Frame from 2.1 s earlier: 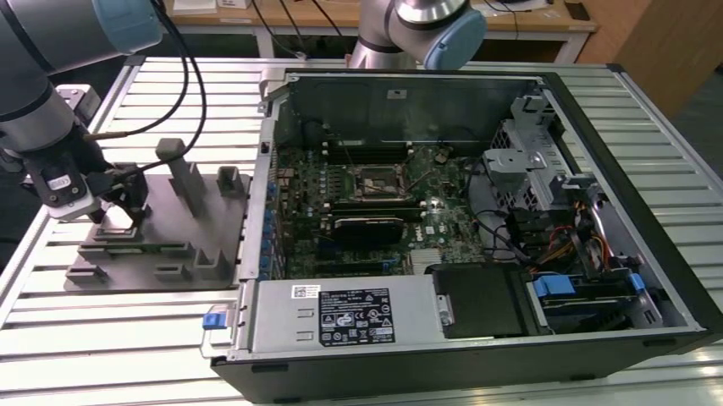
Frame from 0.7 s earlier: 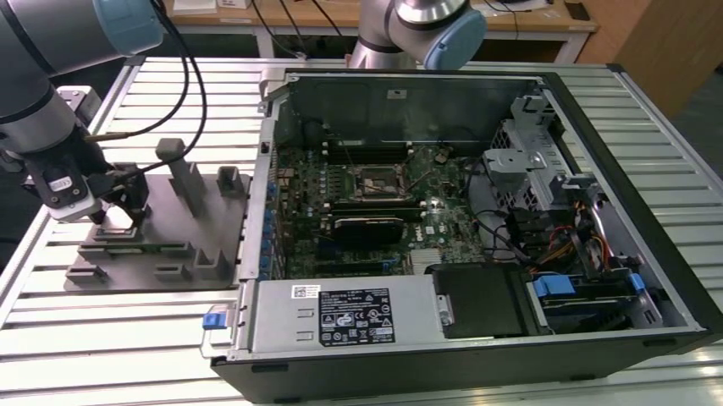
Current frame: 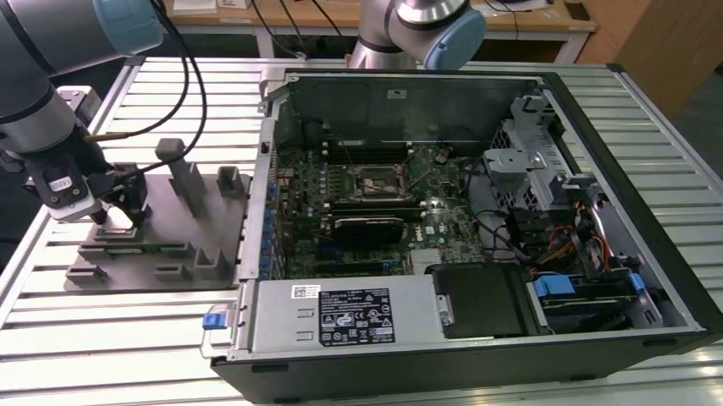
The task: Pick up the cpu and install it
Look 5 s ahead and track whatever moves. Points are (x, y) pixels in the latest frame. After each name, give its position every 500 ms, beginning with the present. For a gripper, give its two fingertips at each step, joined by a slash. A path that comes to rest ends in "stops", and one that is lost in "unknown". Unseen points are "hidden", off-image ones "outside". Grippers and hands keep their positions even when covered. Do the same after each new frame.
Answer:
silver square CPU: (117, 219) (117, 218) (115, 214) (111, 209) (106, 204) (101, 199) (97, 194) (92, 188) (87, 181) (82, 173) (77, 166)
gripper: (138, 219)/(108, 219) (138, 219)/(108, 219) (136, 215)/(105, 216) (133, 211)/(101, 211) (129, 206)/(97, 206) (125, 200)/(93, 201) (122, 194)/(88, 195) (117, 188)/(84, 188) (113, 181)/(78, 181) (108, 174)/(73, 175) (104, 168)/(68, 168)

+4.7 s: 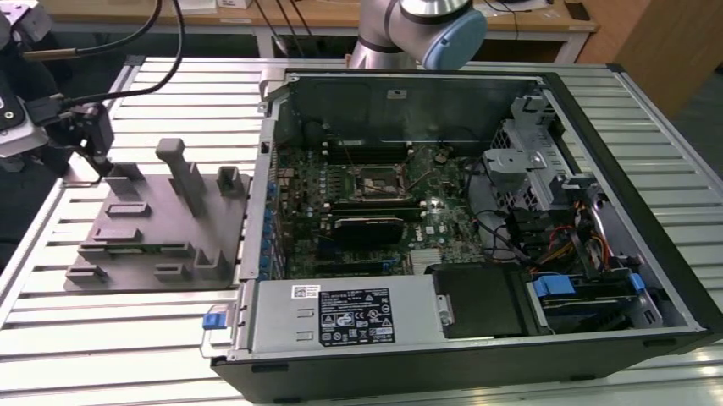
silver square CPU: (80, 170) (75, 164) (70, 157) (65, 150) (60, 143) (53, 135) (48, 128) (44, 122) (40, 117) stops
gripper: (107, 172)/(71, 172) (102, 165)/(66, 166) (98, 158)/(61, 159) (93, 151)/(56, 152) (89, 144)/(51, 145) (84, 136)/(45, 137) (79, 128)/(40, 129) (75, 120)/(35, 121) (72, 116)/(32, 117) stops

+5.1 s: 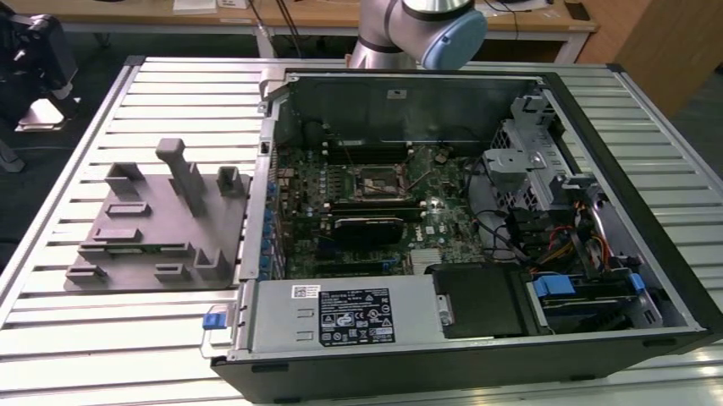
silver square CPU: (42, 114) (54, 114) (68, 113) (88, 112) (108, 112) (129, 111) (151, 110) (172, 109) (194, 109) (217, 108) (245, 108)
gripper: (72, 113)/(31, 114) (83, 113)/(42, 114) (97, 113)/(56, 114) (115, 113)/(75, 114) (133, 112)/(93, 114) (154, 112)/(114, 114) (175, 112)/(136, 113) (197, 111)/(157, 113) (217, 110)/(178, 112) (238, 110)/(199, 111) (279, 109)/(240, 110)

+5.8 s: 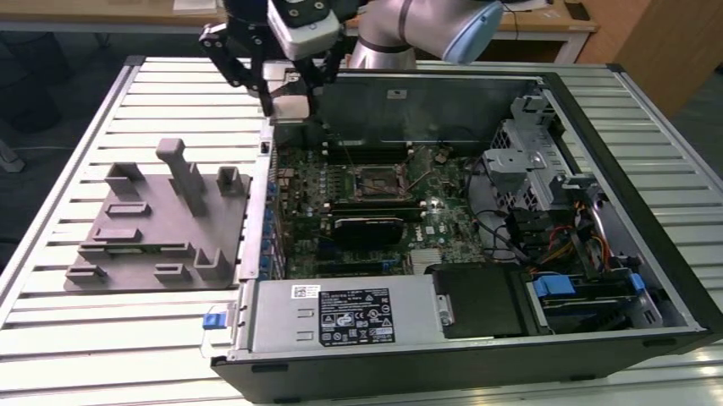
silver square CPU: (290, 108) (310, 109) (323, 113) (334, 118) (343, 123) (351, 128) (358, 132) (362, 135) (365, 138) (368, 140) (371, 142)
gripper: (310, 110)/(271, 111) (328, 111)/(290, 113) (343, 114)/(305, 116) (354, 119)/(317, 120) (362, 125)/(326, 126) (368, 130)/(333, 131) (375, 134)/(340, 135) (380, 136)/(346, 137) (382, 139)/(349, 139) (384, 141)/(351, 142) (387, 144)/(355, 145)

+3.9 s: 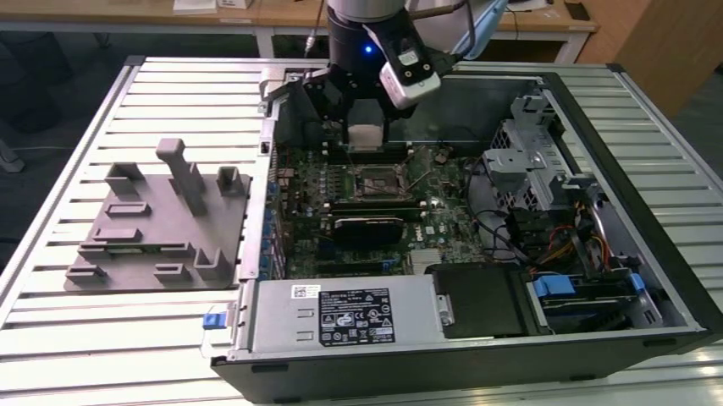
silver square CPU: (365, 138) (368, 140) (371, 142) (373, 144) (376, 146) (377, 148) stops
gripper: (382, 138)/(348, 139) (384, 141)/(351, 142) (387, 144)/(354, 144) (390, 146)/(358, 147) (392, 147)/(361, 148) (393, 148)/(362, 149) stops

